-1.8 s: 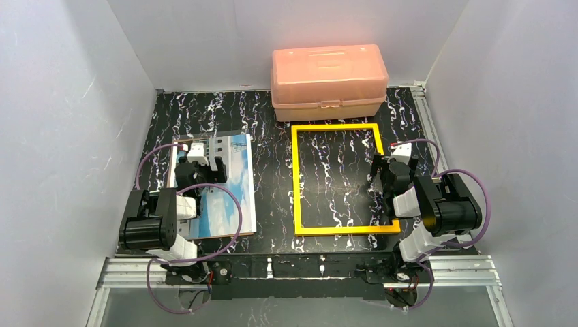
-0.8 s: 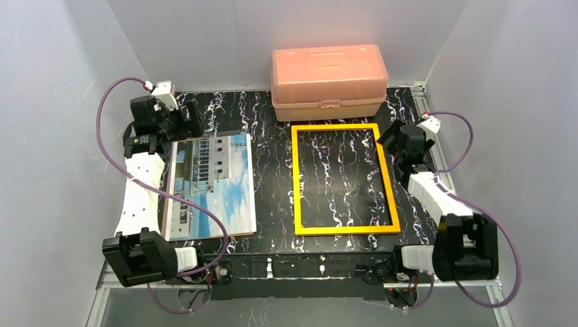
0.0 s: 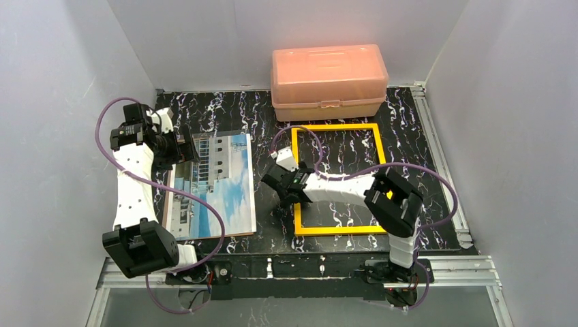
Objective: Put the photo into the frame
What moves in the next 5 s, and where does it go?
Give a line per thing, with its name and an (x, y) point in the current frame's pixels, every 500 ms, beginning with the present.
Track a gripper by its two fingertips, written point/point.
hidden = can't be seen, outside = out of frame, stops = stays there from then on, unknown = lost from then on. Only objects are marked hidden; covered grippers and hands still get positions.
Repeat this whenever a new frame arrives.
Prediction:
yellow wooden picture frame: (342, 178) (338, 175) (336, 173) (331, 172) (316, 166) (296, 157) (274, 146) (254, 131) (255, 126) (259, 124) (271, 140)
robot's left gripper: (174, 168)/(199, 159) (176, 173)/(201, 164) (178, 172)/(203, 164) (182, 169)/(206, 161) (187, 167)/(210, 159) (214, 172)/(235, 167) (228, 170)/(248, 164) (242, 173)/(260, 166) (248, 168)/(263, 162) (253, 162)/(256, 160) (240, 157)/(244, 156)
robot's right gripper: (289, 191)/(308, 184) (293, 190)/(302, 186) (289, 190)/(303, 186) (291, 190)/(296, 189) (268, 163)/(274, 163) (265, 147)/(269, 149) (256, 134)/(259, 138) (250, 111)/(251, 115) (251, 105)/(251, 109) (267, 107)/(266, 112) (306, 112)/(308, 122)

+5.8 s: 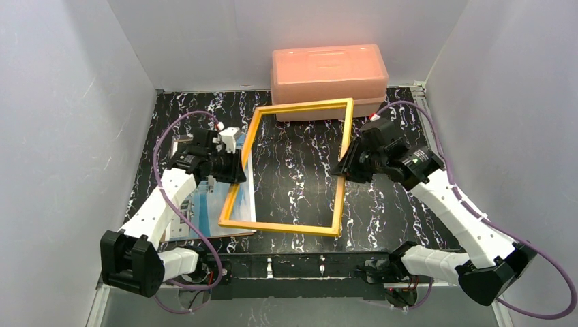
yellow wooden picture frame: (291, 166) (300, 179) (309, 184) (316, 177) (324, 172) (326, 172) (326, 172) (328, 172) stops
robot's left gripper: (241, 178)/(245, 179) (253, 190)/(258, 192) (263, 188)/(268, 190) (267, 191)/(276, 196) (266, 203)/(279, 213) (242, 174)/(258, 182) (173, 168)/(196, 165) (154, 189)/(180, 186) (144, 187)/(160, 186) (148, 195)/(160, 195) (150, 196)/(160, 196)
robot's right gripper: (333, 171)/(340, 175) (350, 197)/(357, 198) (357, 192)/(363, 193) (360, 183)/(367, 183) (364, 178)/(374, 178) (355, 167)/(378, 168) (274, 175)/(296, 169) (281, 187)/(301, 182) (246, 162)/(270, 157) (251, 170)/(274, 166) (246, 170)/(267, 169)

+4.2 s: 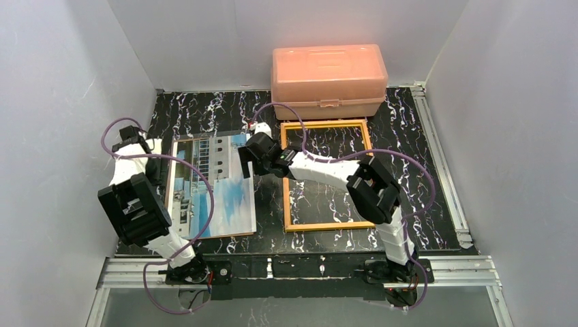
robot's left gripper: (145, 190)/(161, 190) (149, 196)/(160, 196) (151, 196)/(162, 196) (158, 194)/(169, 194) (159, 194)/(169, 194) (163, 194)/(168, 194) (166, 194)/(168, 194) stops
robot's right gripper: (245, 169)/(269, 164) (249, 173)/(271, 169) (245, 169)/(265, 169) (241, 169)/(259, 171) (239, 169)/(256, 173) (240, 170)/(255, 176) (239, 173)/(254, 178) (238, 161)/(257, 163) (242, 157)/(262, 158) (235, 161)/(254, 163) (235, 160)/(253, 164)

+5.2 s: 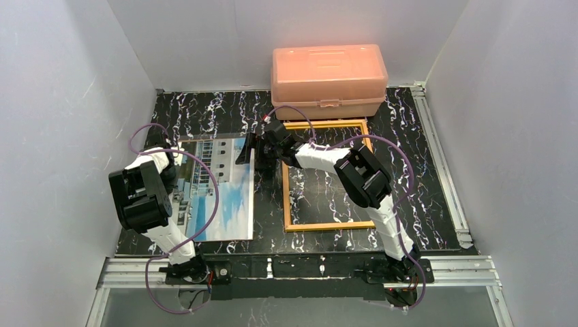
photo of building and sky: (212, 189) (212, 189) (217, 189) (224, 188) (224, 188) (224, 187) (224, 186) (224, 184) (223, 182) (221, 178) (218, 180)
clear plastic sheet: (212, 184) (212, 185) (217, 184) (223, 183) (223, 183) (223, 183) (223, 181) (223, 179) (222, 176) (220, 172) (218, 173)
robot's left gripper: (168, 194)/(168, 194) (169, 194)/(169, 194) (169, 187)/(178, 188) (166, 193)/(179, 195) stops
robot's right gripper: (236, 161)/(254, 166) (232, 166)/(251, 168) (228, 142)/(248, 140) (250, 140)/(269, 138) (250, 135)/(269, 133) (244, 135)/(261, 133) (244, 136)/(260, 136) (241, 131)/(256, 132) (245, 145)/(257, 148) (240, 135)/(245, 140) (236, 151)/(237, 158)

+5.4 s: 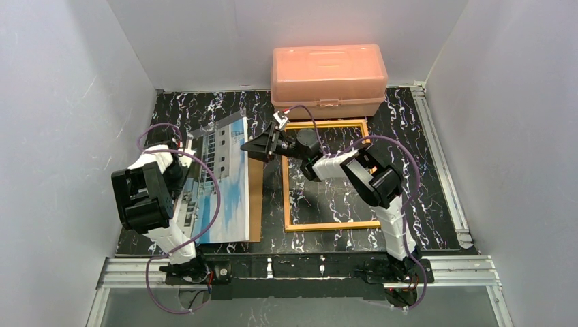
robot's left gripper: (174, 195)/(178, 196) (182, 193)/(187, 194) (186, 191)/(190, 191) (183, 195)/(186, 195) (184, 195)/(185, 195) (185, 195)/(186, 195) (176, 195)/(178, 195) stops
robot's right gripper: (242, 146)/(244, 153) (238, 153)/(240, 161) (244, 157)/(248, 161) (245, 156)/(249, 161) (246, 155)/(248, 160) (247, 156)/(247, 157) (249, 159)/(250, 159) (249, 158)/(250, 160) (238, 154)/(240, 159) (232, 156)/(234, 162) (232, 165)/(235, 170)

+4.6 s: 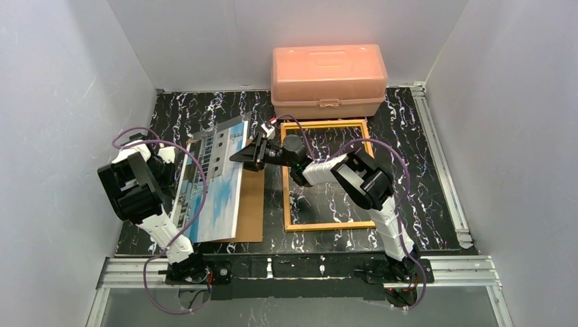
yellow wooden picture frame: (331, 173) (331, 173) (331, 173) (331, 173) (331, 173) (331, 173) (331, 173) (331, 173) (330, 176) (322, 200) (308, 191)
photo of building and sky: (210, 182) (212, 184) (209, 181) (209, 179) (209, 179) (210, 188) (208, 193) (207, 194) (207, 194) (202, 192) (196, 189)
brown backing board: (222, 190) (222, 190) (222, 190) (222, 190) (222, 190) (222, 190) (222, 190) (222, 190) (222, 190) (215, 188) (209, 186)
clear plastic sheet: (211, 175) (214, 177) (211, 172) (214, 168) (228, 155) (265, 145) (307, 128) (346, 118) (357, 115) (345, 121) (334, 121)
robot's left gripper: (176, 195)/(176, 195) (176, 195)/(176, 195) (176, 195)/(176, 195) (176, 195)/(176, 195) (176, 197)/(176, 197) (173, 185)/(182, 185) (219, 165)/(234, 169) (272, 176)/(288, 184) (281, 182)/(287, 185) (274, 187)/(277, 189) (259, 186)/(261, 186)
robot's right gripper: (231, 158)/(233, 164) (234, 163)/(237, 168) (238, 157)/(239, 159) (238, 154)/(238, 155) (252, 140)/(253, 140) (294, 129)/(294, 129) (339, 103)/(339, 103) (378, 98)/(378, 98) (375, 104)/(375, 104) (363, 110)/(363, 110) (355, 109)/(355, 109)

